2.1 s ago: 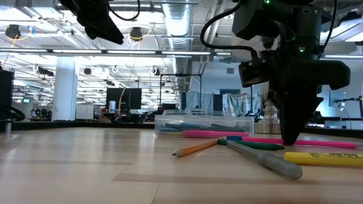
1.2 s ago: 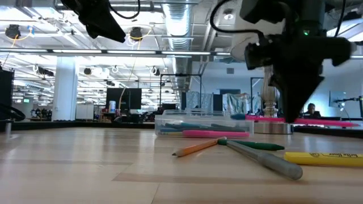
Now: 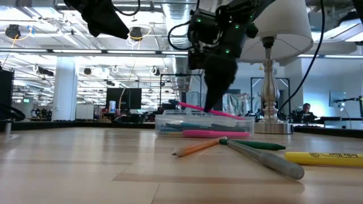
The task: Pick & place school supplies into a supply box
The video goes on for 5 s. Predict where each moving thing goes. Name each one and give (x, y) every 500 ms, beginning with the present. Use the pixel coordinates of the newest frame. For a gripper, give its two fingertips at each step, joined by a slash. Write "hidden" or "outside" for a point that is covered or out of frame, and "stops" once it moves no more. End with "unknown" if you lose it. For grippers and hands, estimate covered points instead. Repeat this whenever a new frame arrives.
pink pencil with blue eraser cap: (208, 110) (205, 127) (204, 130) stops
orange pencil: (200, 147) (200, 147) (200, 147) (200, 147) (200, 147) (192, 145) (182, 143) (175, 142) (166, 142) (150, 141) (151, 139)
green pen: (252, 145) (255, 145) (256, 144) (256, 144) (257, 144) (258, 144) (259, 144) (274, 146) (299, 151) (305, 154) (307, 155)
robot's left gripper: (129, 38)/(129, 33) (129, 37)/(130, 33) (138, 53)/(139, 46) (177, 69)/(181, 60) (210, 107)/(219, 103) (207, 138)/(217, 138) (190, 144)/(198, 147) (174, 157)/(174, 157) (164, 158)/(164, 158) (149, 144)/(149, 145) (153, 138)/(153, 138)
robot's right gripper: (205, 110)/(205, 110) (207, 110)/(208, 111) (230, 75)/(230, 77) (271, 84)/(271, 86) (303, 105)/(300, 106) (318, 108)/(314, 109) stops

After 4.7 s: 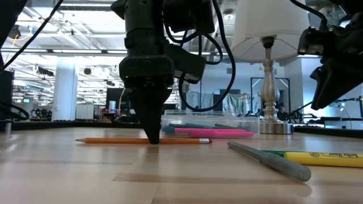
orange pencil: (144, 141) (158, 138) (167, 136) (167, 136) (167, 136) (167, 136) (167, 136) (167, 136) (165, 137) (162, 139) (162, 139)
robot's left gripper: (147, 144)/(147, 144) (171, 124)/(171, 124) (195, 91)/(195, 90) (156, 115)/(156, 115) (149, 126)/(149, 126) (146, 134)/(145, 135) (149, 131)/(148, 134) (144, 137)/(141, 139) (136, 140)/(133, 141) (158, 129)/(159, 129) (181, 117)/(185, 116)
robot's right gripper: (319, 107)/(314, 109) (316, 107)/(312, 108) (316, 107)/(312, 108) (315, 106)/(312, 108) (313, 106)/(310, 107) (308, 105)/(306, 107) (309, 105)/(307, 107) (309, 105)/(307, 106) stops

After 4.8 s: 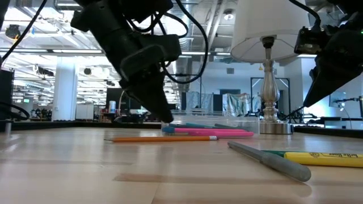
orange pencil: (162, 139) (162, 139) (162, 139) (159, 139) (144, 140) (140, 140) (137, 140) (145, 139) (155, 138) (164, 136) (164, 136)
robot's left gripper: (170, 121)/(172, 121) (194, 125)/(198, 126) (179, 142)/(182, 143) (160, 149)/(160, 149) (141, 155)/(139, 155) (133, 153)/(131, 153) (133, 151)/(133, 152) (166, 126)/(166, 126) (179, 102)/(179, 102) (134, 127)/(133, 129) (142, 128)/(138, 131)

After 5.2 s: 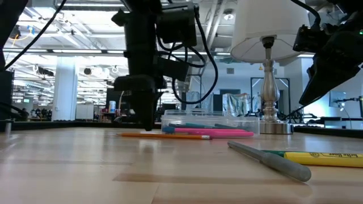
orange pencil: (164, 136) (164, 136) (168, 137) (173, 139) (176, 140) (177, 141) (178, 142) (178, 143) (178, 144) (179, 144) (182, 143)
gray pen: (271, 160) (271, 160) (271, 160) (271, 160) (271, 160) (271, 160) (272, 161) (275, 162) (278, 163) (288, 167) (294, 169)
robot's left gripper: (151, 128)/(148, 131) (145, 138)/(140, 139) (149, 140)/(145, 142) (168, 138)/(167, 139) (186, 134)/(189, 135) (188, 150)/(190, 154) (189, 153)/(190, 154) (186, 158)/(185, 159) (183, 162)/(182, 162) (177, 167)/(177, 167) (184, 160)/(184, 160)

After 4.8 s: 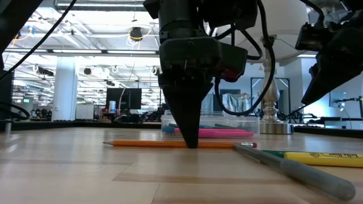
orange pencil: (180, 144) (183, 142) (183, 141) (183, 141) (183, 141) (185, 141) (192, 142) (193, 140) (186, 138) stops
robot's left gripper: (177, 166)/(177, 166) (192, 145)/(192, 145) (197, 133)/(197, 133) (219, 128)/(221, 130) (227, 149)/(231, 152) (222, 156)/(222, 157) (243, 143)/(243, 143) (251, 117)/(251, 117) (194, 122)/(194, 123) (176, 119)/(176, 123) (180, 114)/(181, 120)
robot's right gripper: (306, 102)/(303, 103) (306, 102)/(304, 103) (306, 102)/(304, 103) (306, 102)/(303, 103) (304, 101)/(302, 102) (303, 101)/(301, 102) (303, 101)/(301, 102) (303, 101)/(302, 102) (308, 100)/(306, 102) (314, 99)/(310, 101) (313, 100)/(309, 101)

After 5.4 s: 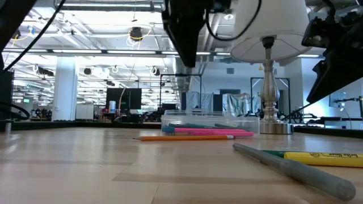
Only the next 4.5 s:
orange pencil: (185, 138) (185, 138) (185, 138) (185, 138) (185, 138) (187, 138) (208, 141) (213, 143) (213, 142) (218, 141)
robot's left gripper: (187, 66)/(190, 67) (199, 34)/(201, 30) (183, 51)/(185, 45) (156, 103)/(158, 99) (154, 137)/(155, 137) (155, 154)/(157, 154) (150, 166)/(149, 166) (143, 167)/(143, 167) (168, 148)/(168, 148) (192, 124)/(192, 124)
robot's right gripper: (312, 100)/(309, 101) (321, 112)/(317, 113) (325, 114)/(322, 116) (315, 113)/(313, 115) (314, 114)/(312, 116) (315, 114)/(312, 116) (315, 113)/(312, 116) (315, 113)/(313, 116) (316, 113)/(314, 116) (314, 110)/(311, 113)

